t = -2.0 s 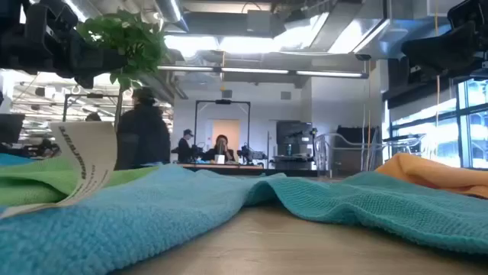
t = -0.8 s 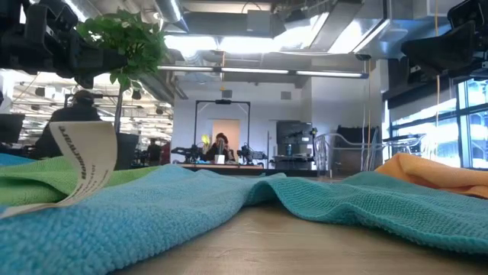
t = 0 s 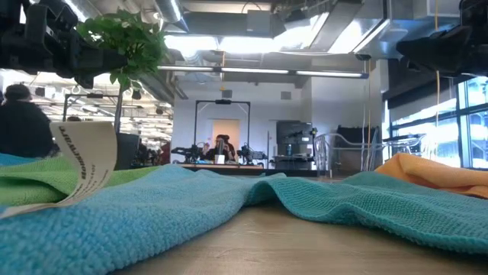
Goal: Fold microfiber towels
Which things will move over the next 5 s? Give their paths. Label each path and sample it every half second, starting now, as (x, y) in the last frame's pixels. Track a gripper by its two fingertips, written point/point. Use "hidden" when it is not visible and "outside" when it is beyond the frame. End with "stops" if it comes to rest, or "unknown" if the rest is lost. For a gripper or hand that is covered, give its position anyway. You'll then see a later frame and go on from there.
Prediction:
robot's left gripper: (127, 61)/(127, 61) (128, 63)/(128, 63) (126, 30)/(126, 30) outside (225, 16)/(227, 11) (221, 73)/(224, 66) (200, 76)/(201, 69) (166, 163)/(166, 161) (176, 162)/(178, 158) (173, 167)/(175, 157) (175, 175)/(178, 165)
robot's right gripper: (399, 46)/(397, 47) (397, 48)/(395, 49) (388, 43)/(386, 44) (376, 50)/(368, 59) (356, 61)/(349, 70) (341, 51)/(331, 64) (356, 76)/(339, 92) (362, 109)/(341, 117) (366, 130)/(343, 133) (372, 146)/(348, 145) (375, 149)/(350, 148)

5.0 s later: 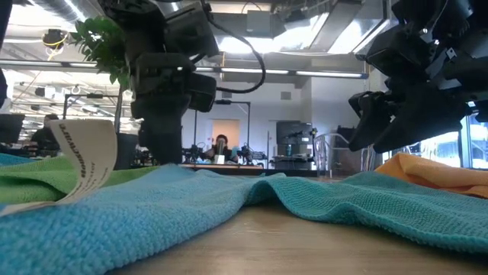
light blue microfiber towel: (122, 212) (124, 208) (164, 182) (199, 184) (303, 187) (352, 193) (350, 201) (340, 209) (335, 212) (317, 207) (217, 186)
teal microfiber towel: (385, 206) (385, 206) (385, 206) (385, 206) (389, 208) hidden hidden (396, 214) (396, 214) (387, 215) (335, 219)
green microfiber towel: (61, 182) (61, 182) (64, 181) (70, 181) (74, 182) (75, 183) (75, 183) (75, 183) (75, 183) (74, 182) (63, 178)
robot's left gripper: (175, 175)/(178, 165) (187, 154)/(190, 147) (267, 73)/(267, 73) (361, 87)/(361, 87) (456, 8)/(456, 7) (455, 17)/(455, 17) (467, 32)/(480, 8) (282, 118)/(287, 112) (207, 189)/(209, 190) (175, 190)/(177, 193) (140, 158)/(141, 161)
robot's right gripper: (375, 149)/(350, 148) (378, 153)/(353, 152) (383, 136)/(358, 136) (383, 74)/(361, 83) (393, 97)/(371, 102) (399, 109)/(377, 113) (401, 111)/(379, 115) (401, 105)/(379, 111) (397, 111)/(375, 116) (400, 138)/(377, 140) (391, 131)/(369, 134)

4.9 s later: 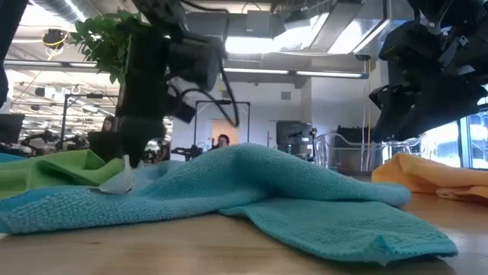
light blue microfiber towel: (217, 186) (217, 186) (217, 186) (220, 186) (223, 187) (250, 169) (255, 169) (258, 173) (269, 175) (269, 171) (254, 138)
teal microfiber towel: (335, 219) (335, 219) (335, 219) (345, 219) (354, 218) (354, 218) (354, 218) (354, 218) (354, 218) (355, 218) (360, 216)
robot's left gripper: (135, 164)/(135, 168) (182, 111)/(185, 110) (171, 81)/(173, 75) (147, 79)/(148, 73) (153, 69)/(155, 61) (174, 79)/(173, 65) (137, 145)/(116, 102) (94, 218)/(46, 215) (124, 211)/(105, 211) (101, 234)/(100, 234) (41, 61)/(41, 61)
robot's right gripper: (396, 137)/(373, 139) (384, 129)/(353, 134) (342, 189)/(316, 180) (325, 183)/(323, 182) (332, 157)/(331, 156) (389, 61)/(388, 61) (437, 86)/(435, 86) (434, 93)/(433, 93) (437, 98)/(435, 97) (437, 99)/(435, 99) outside

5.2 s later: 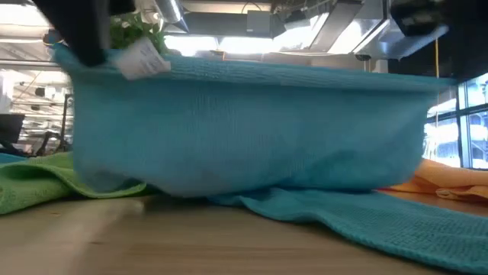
light blue microfiber towel: (248, 125) (249, 108) (249, 91) (251, 86) (252, 82) (253, 89) (247, 117) (233, 147) (236, 162) (230, 167) (230, 169)
robot's left gripper: (92, 71)/(92, 71) (188, 48)/(188, 48) (189, 5)/(189, 5) outside outside outside (81, 48)/(81, 48) (122, 99)/(122, 99) (136, 141)/(136, 141) (138, 149)/(138, 149) (141, 155)/(141, 155)
robot's right gripper: (451, 83)/(450, 83) (325, 46)/(325, 45) (315, 1)/(315, 1) (319, 11)/(319, 11) outside outside (400, 62)/(399, 63) (339, 117)/(339, 117) (325, 129)/(325, 129) (317, 152)/(316, 151) (315, 152)/(315, 152)

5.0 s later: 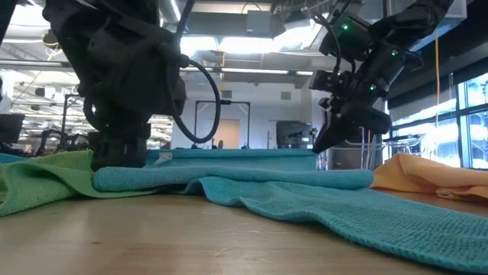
robot's left gripper: (141, 155)/(141, 155) (137, 147)/(136, 156) (139, 117)/(136, 133) (143, 130)/(134, 146) (125, 168)/(114, 184) (124, 186)/(109, 199) (129, 177)/(117, 191) (116, 187)/(111, 193) (114, 190)/(114, 190) (117, 189)/(117, 189) (124, 182)/(124, 182)
robot's right gripper: (315, 152)/(315, 152) (316, 154)/(314, 149) (328, 128)/(318, 127) (355, 161)/(338, 155) (356, 170)/(339, 163) (359, 162)/(339, 156) (372, 177)/(352, 170) (372, 181)/(353, 174) (369, 178)/(351, 170) (370, 175)/(364, 173) (369, 180)/(344, 168)

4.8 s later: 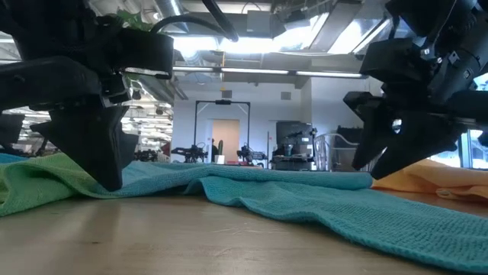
light blue microfiber towel: (227, 176) (228, 177) (234, 177) (252, 176) (252, 176) (251, 176) (249, 173) (248, 171) (262, 172) (287, 160) (300, 135)
teal microfiber towel: (355, 213) (357, 211) (361, 205) (368, 193) (368, 192) (368, 192) (368, 192) (368, 192) (378, 192) (386, 191) (383, 188)
green microfiber towel: (64, 183) (64, 182) (70, 182) (85, 184) stops
robot's left gripper: (116, 189)/(116, 189) (135, 171)/(135, 171) (129, 174)/(129, 174) (154, 164)/(154, 164) (156, 100)/(156, 100) (145, 73)/(145, 73) (153, 61)/(153, 61) (151, 74)/(151, 74) (128, 101)/(128, 101) (140, 90)/(139, 90) (177, 74)/(169, 75)
robot's right gripper: (372, 176)/(353, 168) (365, 191)/(345, 177) (370, 193)/(362, 186) (365, 161)/(361, 151) (298, 101)/(291, 95) (217, 174)/(212, 156) (200, 190)/(201, 178) (203, 163)/(203, 161) (278, 187)/(277, 187) (335, 105)/(333, 104) (320, 68)/(319, 69)

